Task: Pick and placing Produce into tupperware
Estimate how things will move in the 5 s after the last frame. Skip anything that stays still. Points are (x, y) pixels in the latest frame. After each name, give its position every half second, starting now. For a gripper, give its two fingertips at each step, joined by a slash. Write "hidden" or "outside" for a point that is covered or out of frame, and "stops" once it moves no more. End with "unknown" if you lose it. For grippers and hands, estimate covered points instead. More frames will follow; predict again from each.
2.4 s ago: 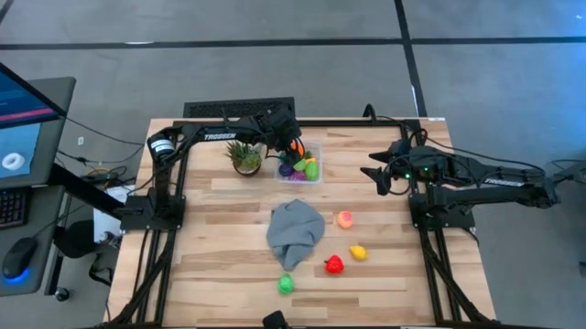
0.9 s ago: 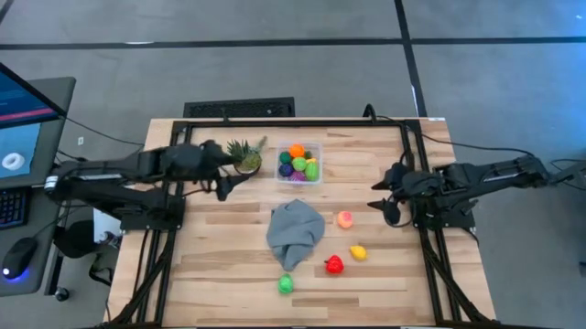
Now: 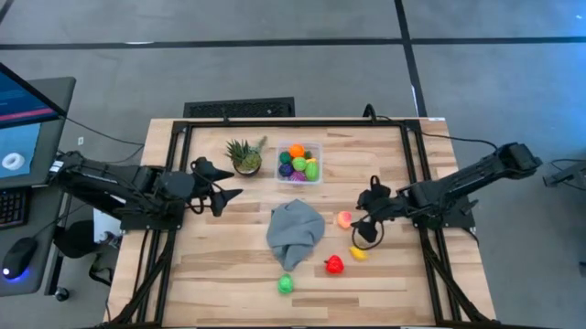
pink toy peach: (344, 219) (344, 219) (344, 219) (344, 219) (345, 217) (345, 217) (343, 218) (342, 219) (338, 202) (331, 180) (321, 169)
robot's right gripper: (351, 225)/(356, 208) (343, 226)/(351, 209) (342, 224)/(349, 207) (342, 227)/(349, 209) (338, 227)/(346, 210) (340, 224)/(345, 212) (337, 226)/(343, 213) (335, 229)/(340, 216) (329, 217)/(333, 205) (324, 186)/(328, 173) (313, 176)/(317, 165)

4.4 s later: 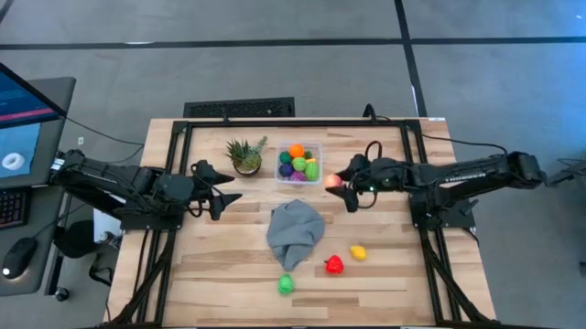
pink toy peach: (333, 182) (323, 171) (313, 164) (313, 154) (311, 150) (313, 147) (311, 148) stops
robot's right gripper: (326, 189)/(330, 177) (316, 177)/(320, 166) (306, 168)/(310, 159) (306, 157)/(312, 151) (302, 153)/(310, 145) (305, 151)/(315, 143) (305, 152)/(314, 144) (298, 156)/(306, 147) stops

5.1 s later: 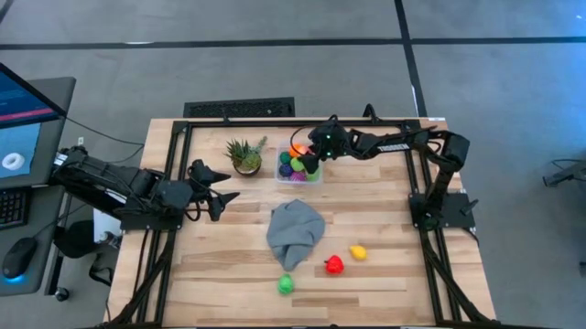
robot's right gripper: (297, 159)/(304, 150) (298, 161)/(306, 152) (302, 147)/(311, 136) (319, 144)/(328, 130) (354, 178)/(359, 161) (371, 201)/(375, 183) (369, 228)/(374, 210) (365, 249)/(370, 230) (358, 262)/(364, 243) (355, 260)/(362, 242) (354, 257)/(361, 238)

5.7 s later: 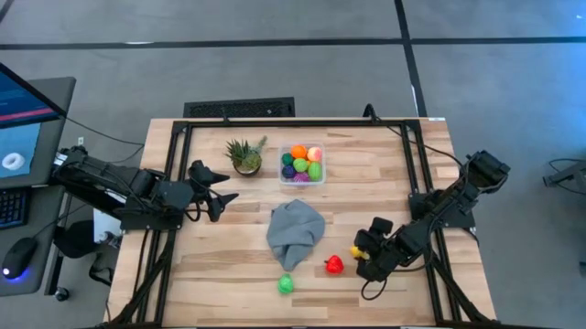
yellow toy lemon: (358, 252) (355, 259) (355, 258) (354, 258) (353, 249) (350, 230) (341, 202) (330, 179) (324, 172) (318, 164) (308, 161)
robot's right gripper: (355, 259)/(361, 240) (353, 266)/(358, 249) (352, 265)/(357, 248) (351, 263)/(356, 250) (350, 257)/(356, 244) (346, 238)/(353, 225) (336, 210)/(344, 198) (323, 178)/(331, 166) (322, 160)/(331, 149) (318, 160)/(326, 149) (304, 168)/(311, 158)

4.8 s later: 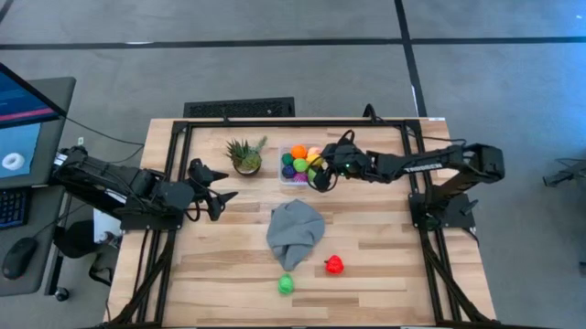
yellow toy lemon: (314, 160) (299, 162) (295, 157) (295, 154) (295, 154) (296, 155) (295, 151) (296, 150) (294, 153) (291, 156) (289, 158)
robot's right gripper: (309, 166)/(316, 156) (294, 170)/(300, 160) (287, 165)/(294, 154) (292, 160)/(299, 150) (291, 161)/(297, 151) (292, 163)/(298, 153) (291, 155)/(298, 145) (293, 157)/(300, 147) (294, 158)/(301, 148) (290, 163)/(297, 152) (287, 165)/(294, 155)

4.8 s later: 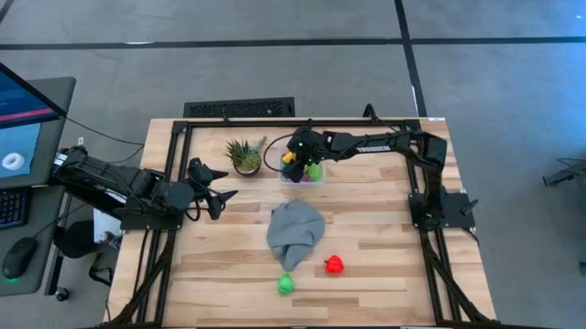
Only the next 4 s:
robot's left gripper: (229, 174)/(238, 190) (228, 174)/(237, 190) (228, 174)/(237, 190) (228, 174)/(237, 190) (229, 174)/(238, 190) (232, 175)/(240, 191) (236, 177)/(244, 194) (241, 179)/(248, 196) (240, 180)/(248, 198)
robot's right gripper: (287, 165)/(294, 155) (287, 163)/(293, 154) (287, 167)/(295, 156) (286, 167)/(294, 154) (297, 162)/(304, 148) (313, 178)/(317, 161) (335, 215)/(336, 196) (344, 249)/(344, 230) (340, 270)/(342, 251)

